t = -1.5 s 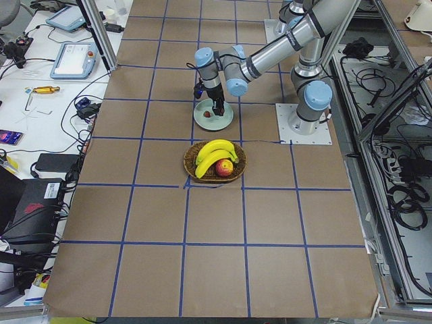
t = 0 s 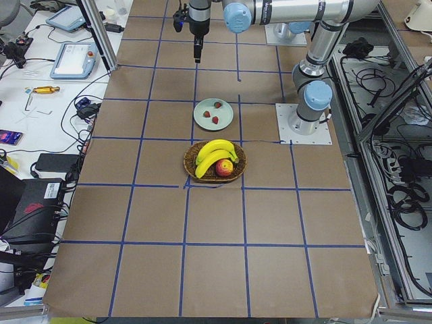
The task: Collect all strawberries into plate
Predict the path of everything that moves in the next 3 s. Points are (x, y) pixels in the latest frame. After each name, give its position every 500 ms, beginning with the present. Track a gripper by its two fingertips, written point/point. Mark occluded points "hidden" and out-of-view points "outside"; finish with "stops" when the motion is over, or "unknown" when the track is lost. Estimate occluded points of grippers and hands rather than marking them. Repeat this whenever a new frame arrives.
robot's left gripper: (198, 64)/(200, 49) (201, 51)/(203, 37) (206, 47)/(207, 34) (207, 49)/(208, 35) (202, 49)/(203, 36) stops

